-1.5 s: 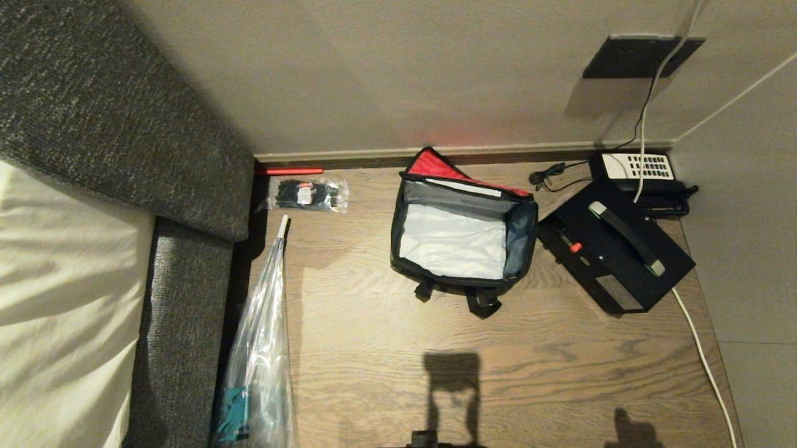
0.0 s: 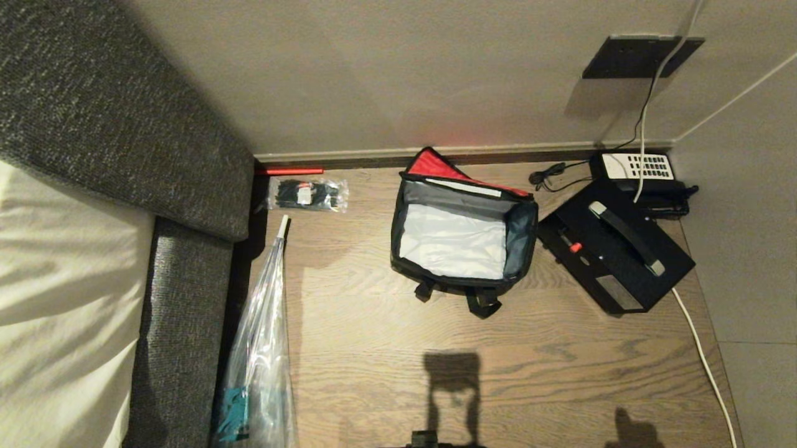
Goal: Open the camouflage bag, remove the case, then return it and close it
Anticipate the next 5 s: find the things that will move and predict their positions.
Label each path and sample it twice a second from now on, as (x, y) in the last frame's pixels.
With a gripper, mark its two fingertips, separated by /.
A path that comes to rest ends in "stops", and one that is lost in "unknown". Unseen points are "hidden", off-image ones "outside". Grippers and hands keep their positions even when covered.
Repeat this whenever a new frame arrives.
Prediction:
robot's right gripper: outside outside outside (755, 236)/(757, 236) (625, 242)/(644, 249) (626, 247)/(674, 235) (631, 232)/(683, 204) (619, 235)/(665, 207) (611, 241)/(653, 214) (642, 236)/(683, 211) (657, 235)/(695, 211)

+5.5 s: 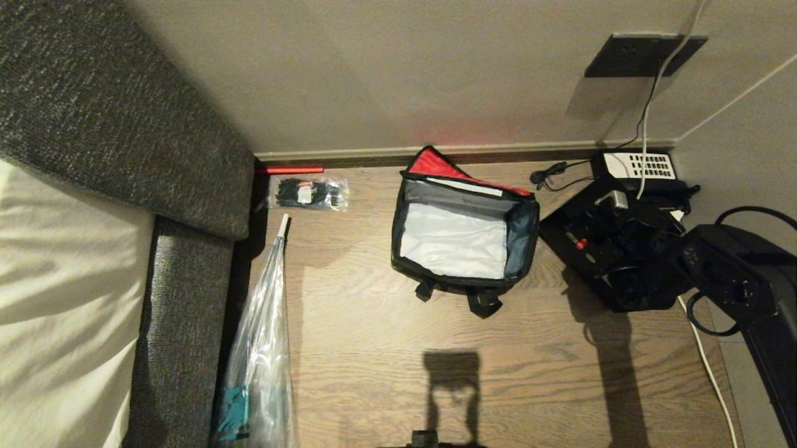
black case with handle: (619, 244) (619, 228) (619, 213) (610, 194) (585, 168) (556, 162) (522, 178) (487, 195) (478, 204) (475, 211) (473, 220)
robot's right gripper: (669, 225)/(685, 216) (679, 216)/(689, 210) (706, 191)/(711, 187) (682, 134)/(688, 128) (654, 91)/(661, 84) (595, 87)/(602, 81) (537, 111)/(543, 105) (496, 131)/(501, 125) (479, 151)/(484, 145) (481, 161)/(486, 155) (481, 170)/(486, 164)

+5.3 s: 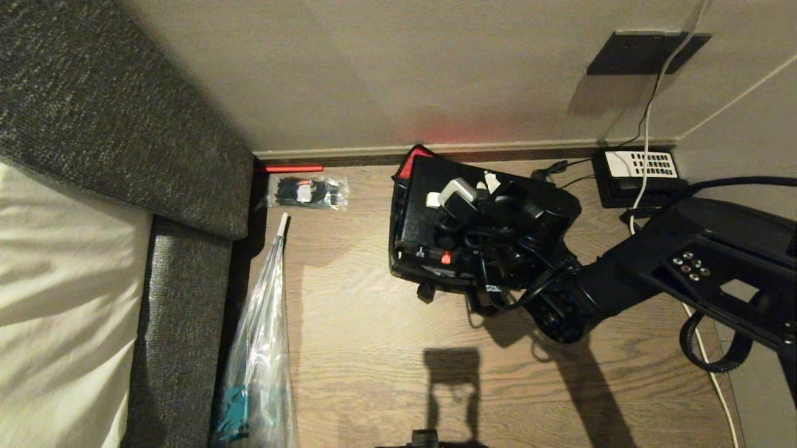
black case with handle: (472, 224) (471, 232) (467, 236) (464, 239) (462, 242) stops
robot's right gripper: (478, 177)/(482, 171) (473, 188)/(477, 183) (466, 193)/(469, 189) (464, 199)/(467, 195) (463, 213)/(467, 209) (461, 215)/(464, 211) (456, 236)/(471, 217) (460, 274)/(480, 240) (543, 250)/(567, 216) (683, 260)/(684, 259) (788, 392)/(790, 391)

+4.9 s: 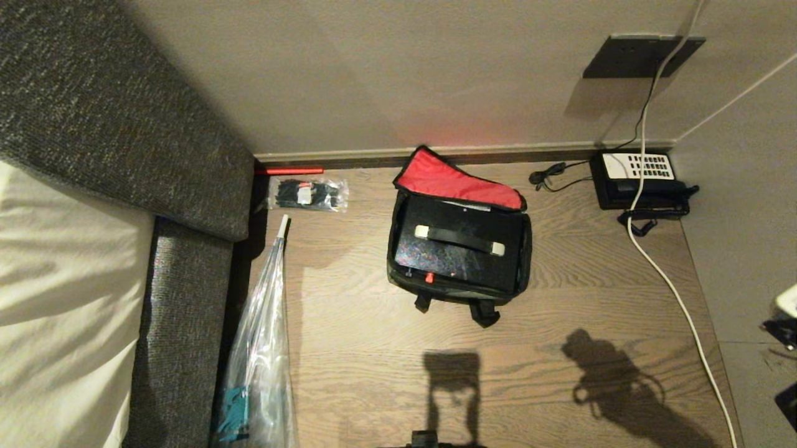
robot's right gripper: (763, 353)/(765, 352) outside outside outside (666, 221)/(667, 222) (585, 178)/(586, 179) (553, 193)/(553, 194) (531, 188)/(538, 202) (516, 179)/(527, 204) (514, 178)/(527, 206) (518, 185)/(521, 195)

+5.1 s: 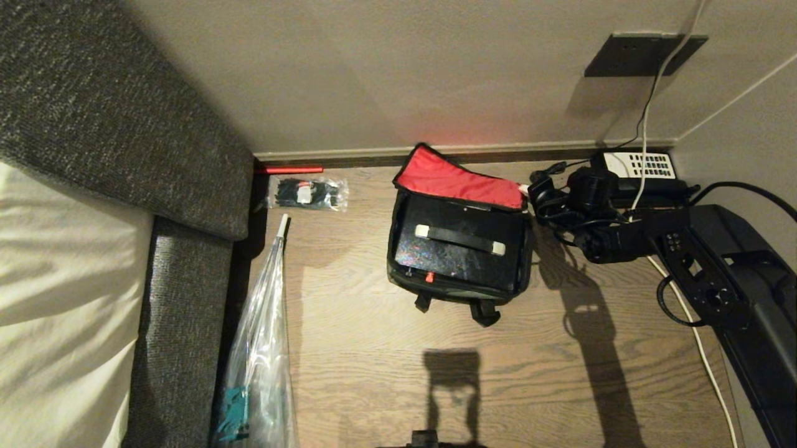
robot's right gripper: (519, 189)/(520, 192) (522, 181)/(523, 182) (531, 178)/(531, 179) (529, 181)/(529, 182) (519, 214)/(520, 215) (510, 230)/(511, 230) (500, 252)/(501, 252) (492, 271)/(498, 269) (482, 294)/(498, 283) (510, 310)/(529, 291) (529, 309)/(543, 298)

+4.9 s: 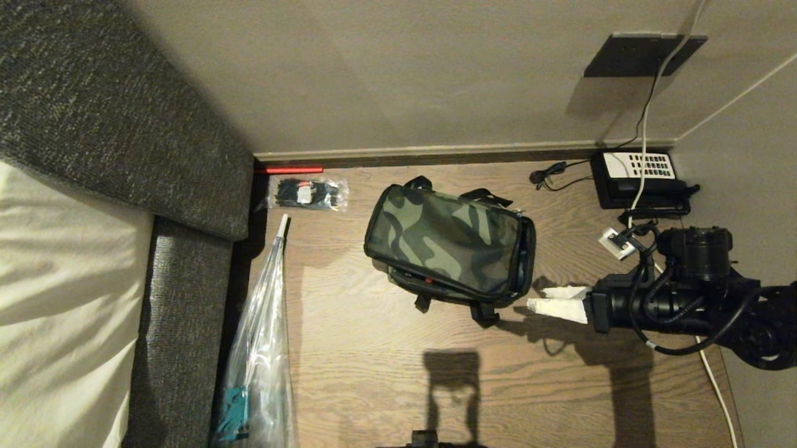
robot's right gripper: (530, 311)/(544, 297) (508, 278)/(529, 284) (492, 281)/(516, 291) (480, 276)/(504, 291) (487, 274)/(498, 282) (501, 281)/(502, 282) (527, 301)/(528, 301) (526, 311)/(527, 311) (528, 350)/(545, 343) (568, 370)/(588, 362) (663, 390)/(664, 390)

